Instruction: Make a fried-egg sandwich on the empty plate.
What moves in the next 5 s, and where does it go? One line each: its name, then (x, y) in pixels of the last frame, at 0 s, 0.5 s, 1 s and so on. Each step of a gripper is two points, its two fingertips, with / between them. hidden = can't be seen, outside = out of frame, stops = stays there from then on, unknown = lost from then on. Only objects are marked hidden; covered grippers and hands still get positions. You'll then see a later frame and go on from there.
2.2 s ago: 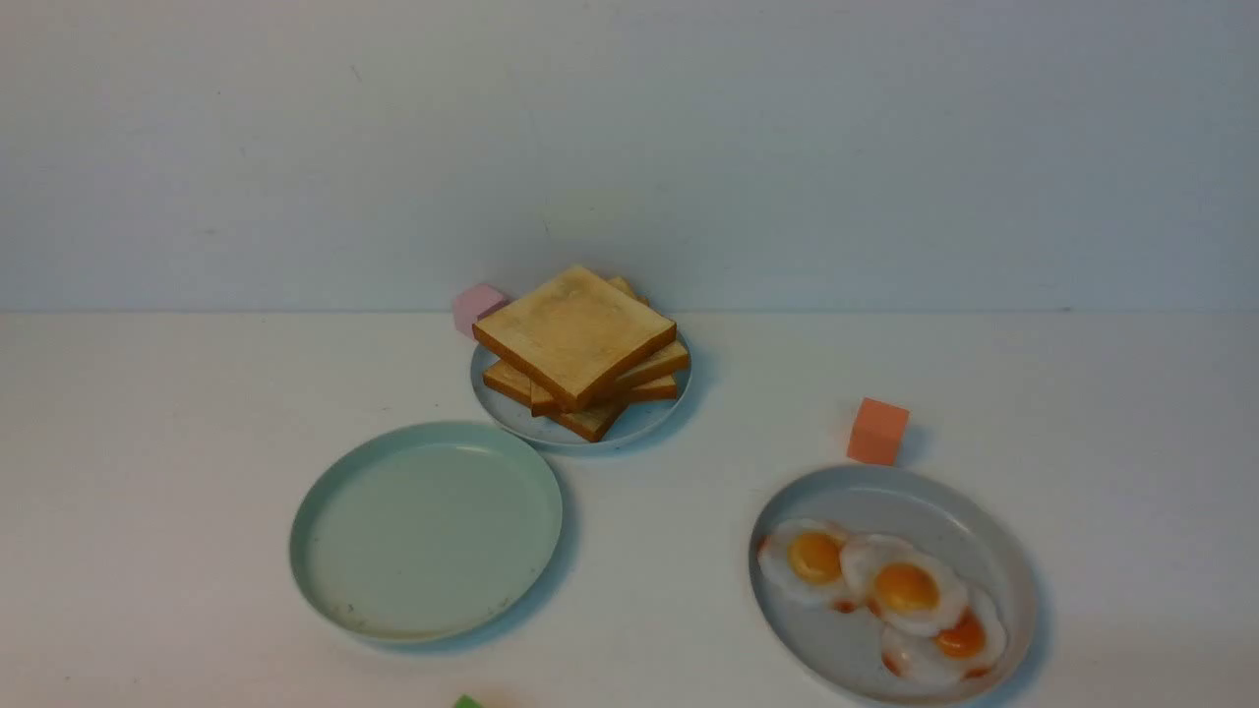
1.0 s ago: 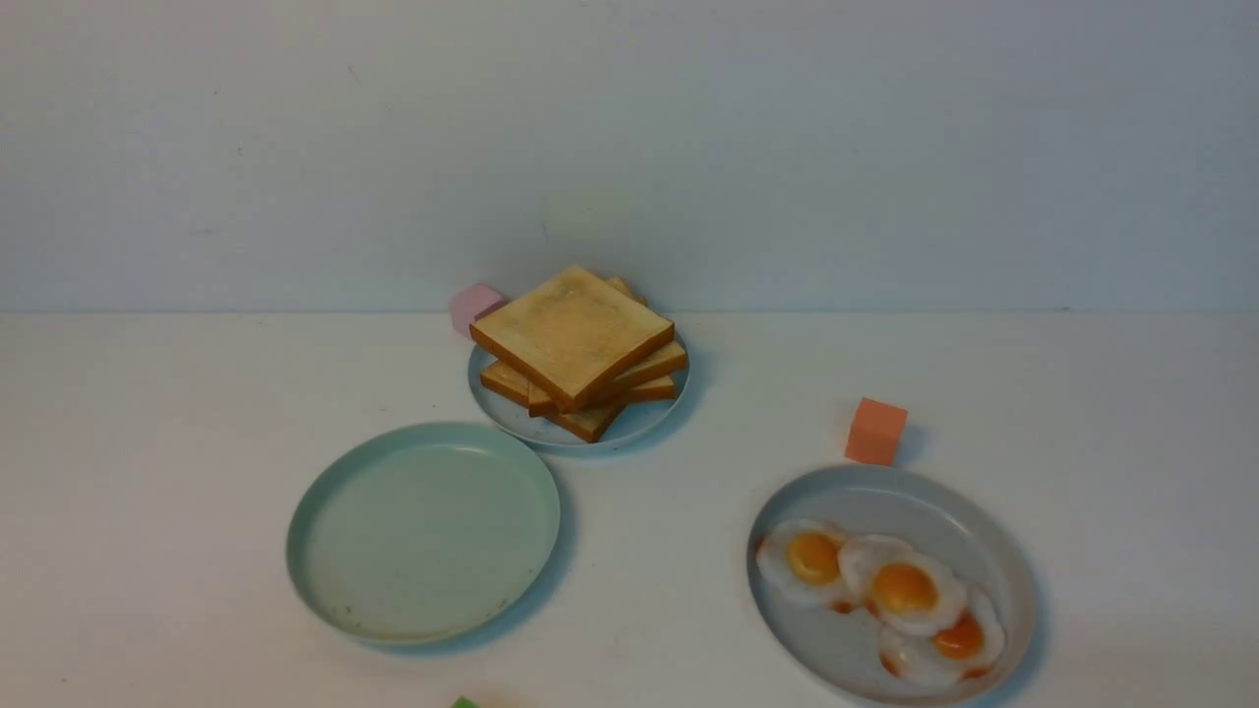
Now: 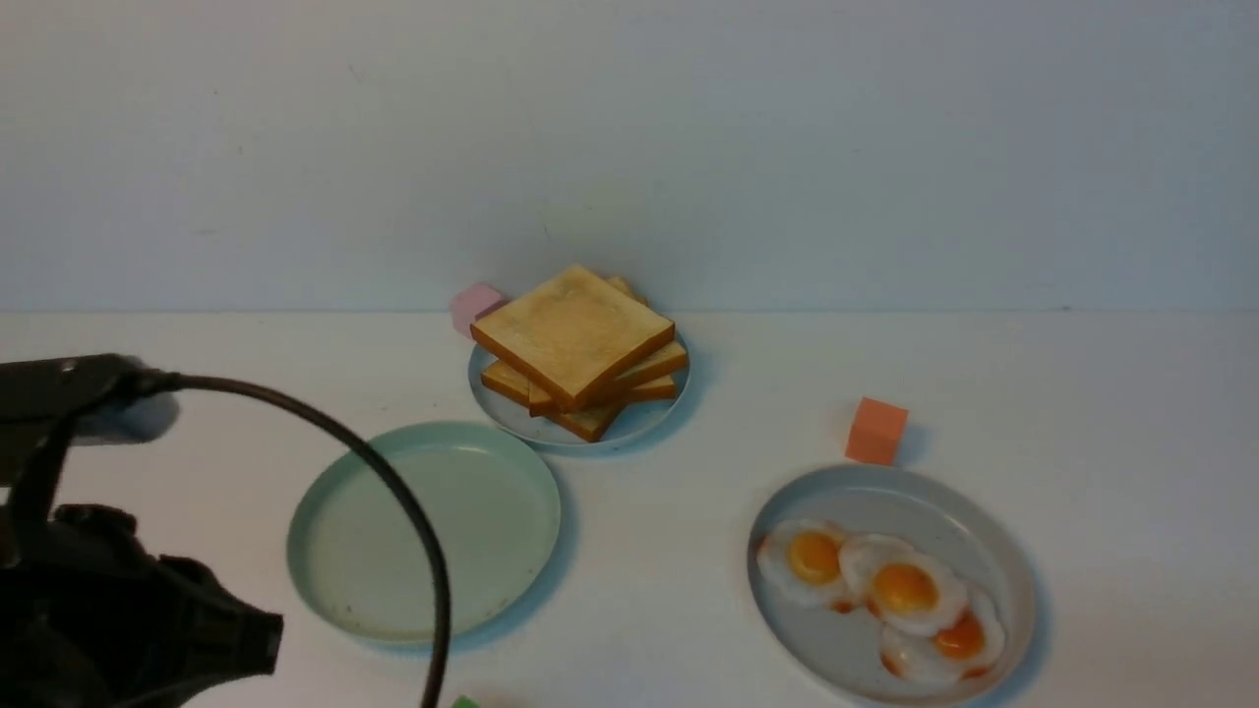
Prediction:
toast slice with a darker centre: (574, 334) (574, 334) (574, 334) (574, 334) (566, 304) (553, 254) (475, 391) (417, 508) (433, 533) stops
robot's left gripper: (259, 641)/(260, 641) (482, 468)/(482, 468) (631, 339)/(640, 345) (606, 334)/(648, 370) (617, 351)/(623, 357) (602, 236)/(603, 237) (465, 424)/(466, 425) (479, 502)/(480, 503) (456, 485)/(492, 531) (351, 393)/(360, 396) (93, 605)/(93, 605)
robot's right gripper: outside outside outside outside (1254, 612)/(1257, 606) (1252, 613)/(1257, 606) (1250, 575)/outside (1240, 577)/(1249, 567) (1223, 607)/(1234, 595) (978, 592)/(993, 577) (873, 627)/(933, 549)

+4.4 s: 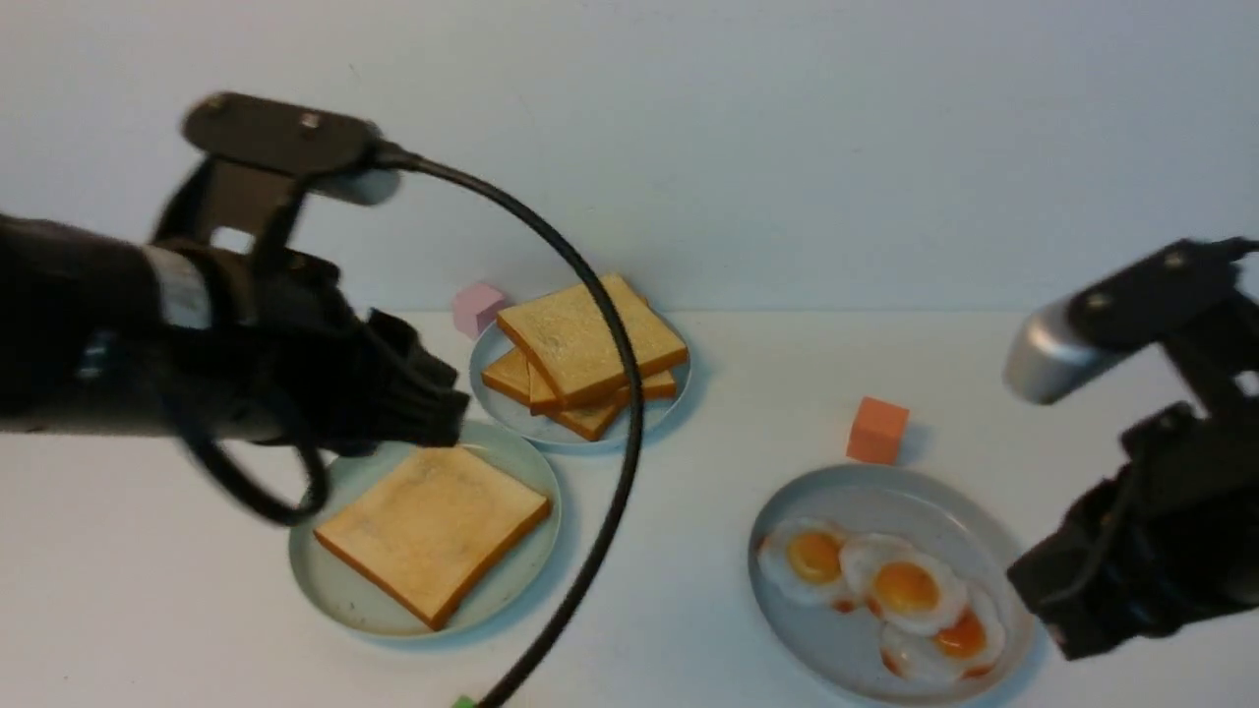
fried egg: (903, 584) (903, 584) (903, 584) (910, 573) (929, 545) (869, 478) (599, 493) (437, 509) (439, 525) stops
robot's left gripper: (401, 378)/(442, 393) (123, 604)/(123, 604) (102, 611)/(103, 611) (112, 648)/(112, 648) (116, 670)/(116, 670) (106, 670)/(106, 670) outside outside outside (190, 615)/(190, 615) (555, 423)/(555, 423)
robot's right gripper: (1027, 590)/(1040, 579) (887, 623)/(942, 558) (879, 636)/(927, 560) (887, 625)/(920, 572) (922, 570)/(929, 560) (853, 509)/(860, 498) (443, 502)/(450, 490) (433, 515)/(439, 504) (407, 570)/(450, 500) (521, 331)/(550, 300) (1117, 452)/(1118, 451)

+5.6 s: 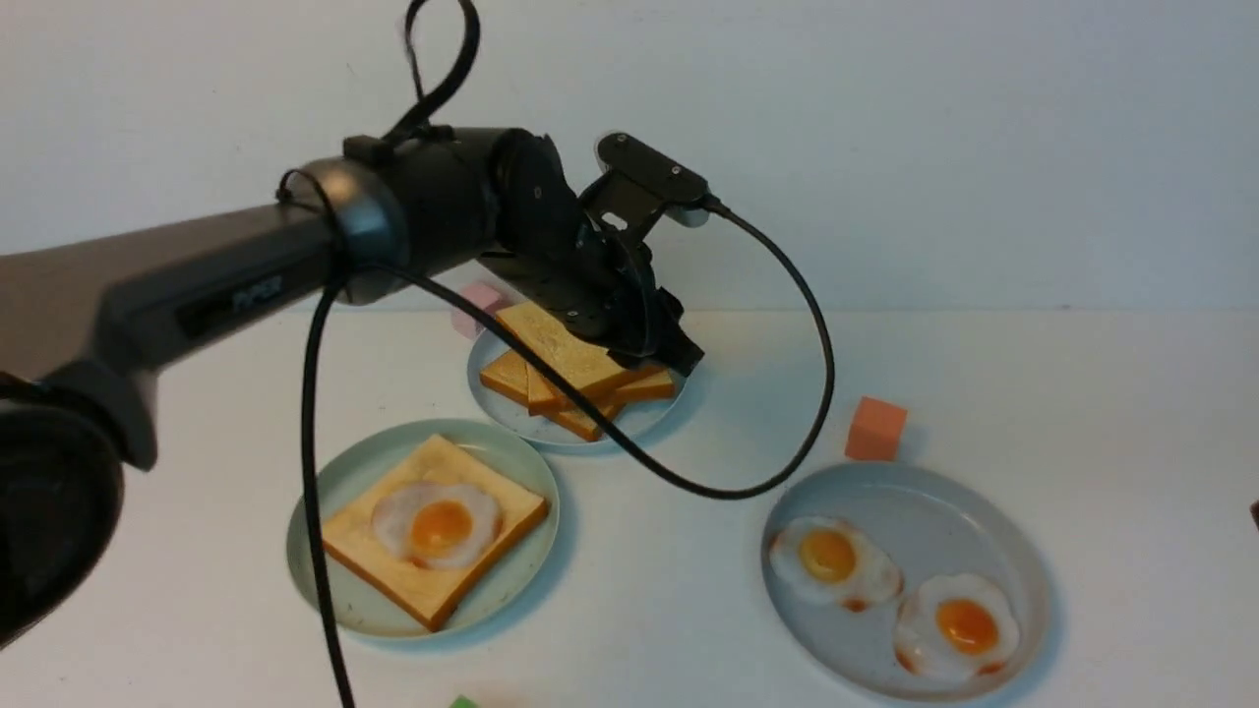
golden toast slice: (590, 342) (590, 342) (592, 344) (576, 314) (529, 304) (422, 465) (437, 498) stops
robot's left gripper: (641, 325)/(673, 349) (617, 343)/(657, 381) (626, 355)/(638, 367) (633, 301)/(633, 301) (577, 263)/(578, 264) (475, 468)/(475, 468) (490, 512)/(490, 513) (481, 503)/(505, 527) (379, 273)/(397, 280) (80, 636)/(80, 636) (127, 706)/(127, 706)
robot's right gripper: outside outside outside (1257, 558)/outside (1249, 544)/outside (1193, 458)/(1206, 448) (1183, 492)/(1198, 480) (1182, 494)/(1197, 481) (1189, 510)/(1205, 495) (1210, 525)/(1212, 524) (1205, 526)/(1205, 526)

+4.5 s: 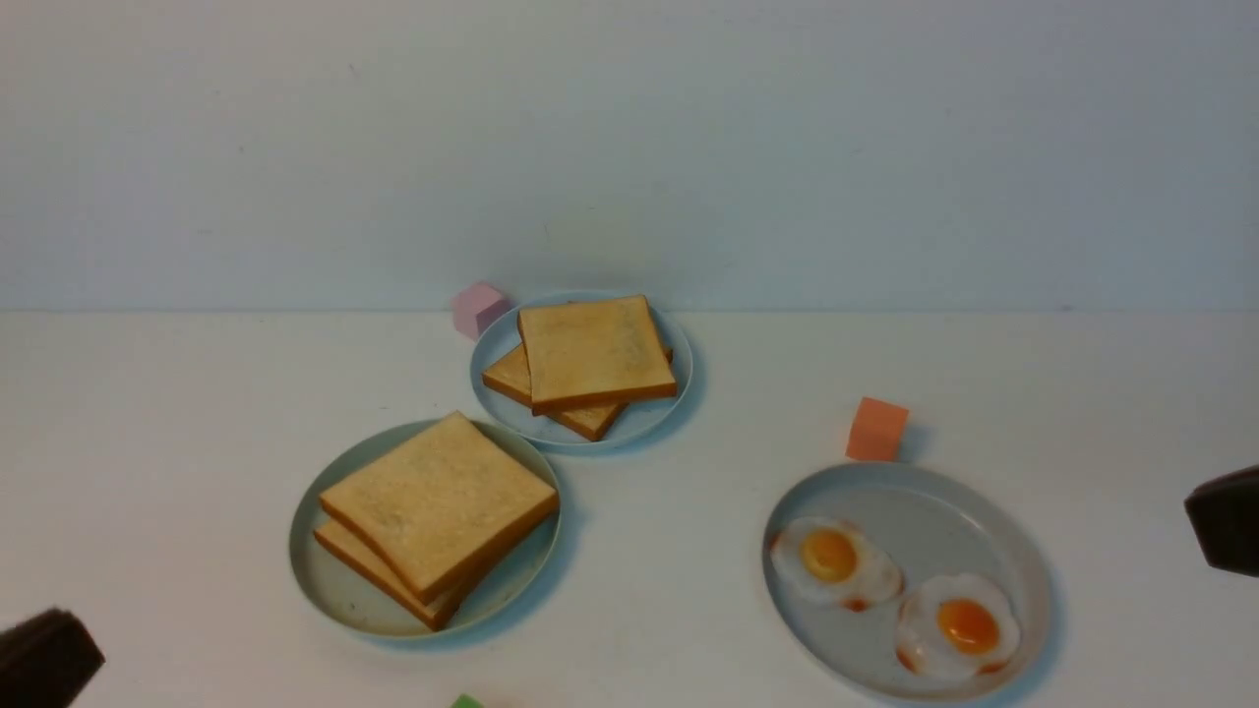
robot's left gripper: (80, 636)/(80, 636) (127, 706)/(127, 706) (127, 706)/(127, 706) (127, 706)/(129, 706) (126, 706)/outside (115, 692)/(121, 696) outside outside stops
robot's right gripper: (1210, 525)/(1212, 524) (1205, 526)/(1205, 526) outside outside outside stops

